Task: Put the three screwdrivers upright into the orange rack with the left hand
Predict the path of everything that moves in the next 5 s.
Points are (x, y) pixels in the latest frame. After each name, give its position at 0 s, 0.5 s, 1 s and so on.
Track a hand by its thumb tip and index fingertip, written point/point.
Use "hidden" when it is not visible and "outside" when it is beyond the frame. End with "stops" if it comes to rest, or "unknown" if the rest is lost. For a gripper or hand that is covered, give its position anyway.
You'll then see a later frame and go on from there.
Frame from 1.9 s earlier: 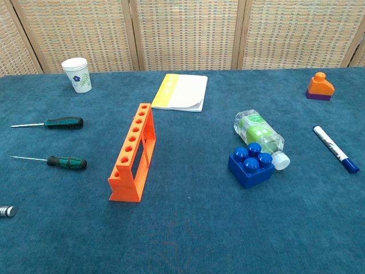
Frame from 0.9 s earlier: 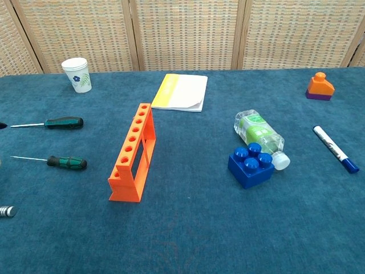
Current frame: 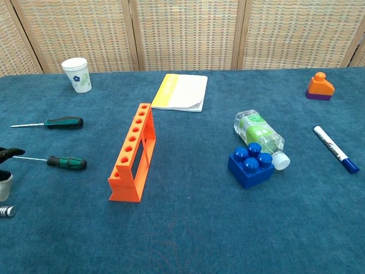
black and silver screwdriver: (7, 211) (7, 211) (7, 211) (6, 210) (6, 194) (5, 156) (13, 118) (43, 71) (83, 72) (103, 83) (108, 88)
left robot hand: (0, 217)/(2, 199) (0, 219)/(6, 203) (0, 220)/(7, 205) (0, 219)/(8, 206) (0, 200)/(7, 189) (0, 149)/(3, 137) (1, 107)/(11, 95) (29, 53)/(43, 44) (73, 52)/(86, 45) (96, 64)/(109, 56) (101, 69)/(113, 62)

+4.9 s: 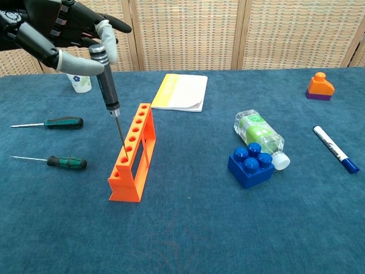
black and silver screwdriver: (108, 88) (107, 90) (108, 92) (109, 90) (112, 104) (116, 121) (119, 136) (123, 141) (121, 142) stops
left robot hand: (102, 68)/(113, 62) (100, 71)/(112, 64) (103, 73)/(114, 66) (104, 71)/(116, 64) (108, 87)/(119, 81) (112, 106)/(122, 100) (117, 122)/(126, 116) (121, 127)/(130, 121) (120, 128)/(129, 122) (120, 131)/(128, 125) (121, 129)/(126, 128)

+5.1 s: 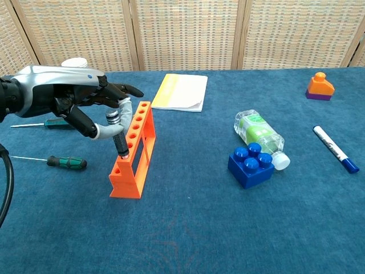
green and black contoured screwdriver: (60, 162) (60, 162) (60, 162) (60, 162) (60, 162) (60, 162) (60, 162) (61, 161) (59, 159) (50, 141) (43, 114)
left robot hand: (121, 128)/(125, 129) (119, 140)/(147, 106) (75, 123)/(108, 62) (39, 158)/(59, 130) (60, 164)/(74, 140) (70, 170)/(79, 151) (69, 170)/(78, 153) (71, 169)/(77, 155) (69, 165)/(73, 152) (58, 144)/(61, 130) (48, 115)/(51, 99)

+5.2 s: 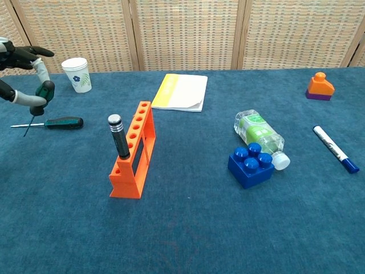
green and black contoured screwdriver: (40, 102) (63, 41) (115, 33) (121, 42) (121, 47) (128, 52) (131, 62) (137, 80) (139, 94) (140, 104) (140, 110)
left robot hand: (44, 102)/(47, 84) (59, 32)/(56, 7) (109, 13)/(109, 1) (119, 31)/(116, 9) (119, 36)/(116, 15) (126, 42)/(123, 22) (130, 52)/(128, 33) (137, 71)/(135, 53) (140, 86)/(138, 68) (142, 98)/(140, 80) (142, 104)/(139, 87)

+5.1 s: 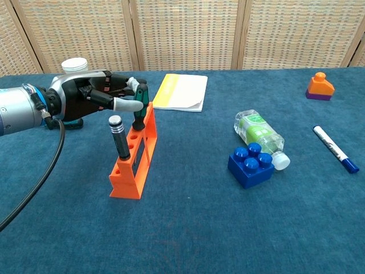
green and black contoured screwdriver: (140, 111) (139, 112) (134, 111) (127, 110) (121, 111) (121, 111) (121, 111) (123, 111) (125, 110) (126, 110) (130, 111)
left robot hand: (141, 106)/(139, 88) (139, 106)/(137, 89) (129, 99)/(140, 89) (110, 78)/(131, 64) (76, 55)/(115, 42) (51, 45)/(106, 45) (64, 60)/(115, 57) (79, 64)/(130, 59) (86, 60)/(138, 55) (91, 58)/(144, 52) (97, 58)/(150, 52)

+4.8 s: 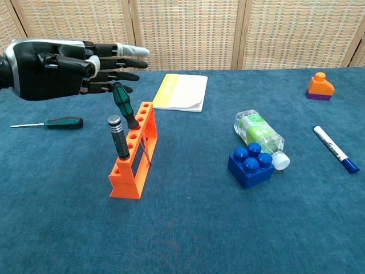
teal and black smooth screwdriver: (59, 123) (59, 123) (59, 123) (59, 123) (59, 123) (59, 123) (59, 123) (58, 123) (60, 112) (66, 82) (70, 54)
left robot hand: (95, 58)/(148, 53) (100, 56)/(153, 52) (86, 45)/(127, 32) (56, 103)/(77, 51) (58, 119)/(68, 94) (66, 127)/(73, 110) (70, 129)/(75, 115) (71, 128)/(73, 116) (72, 114)/(73, 101) (70, 78)/(68, 62) (70, 45)/(64, 27)

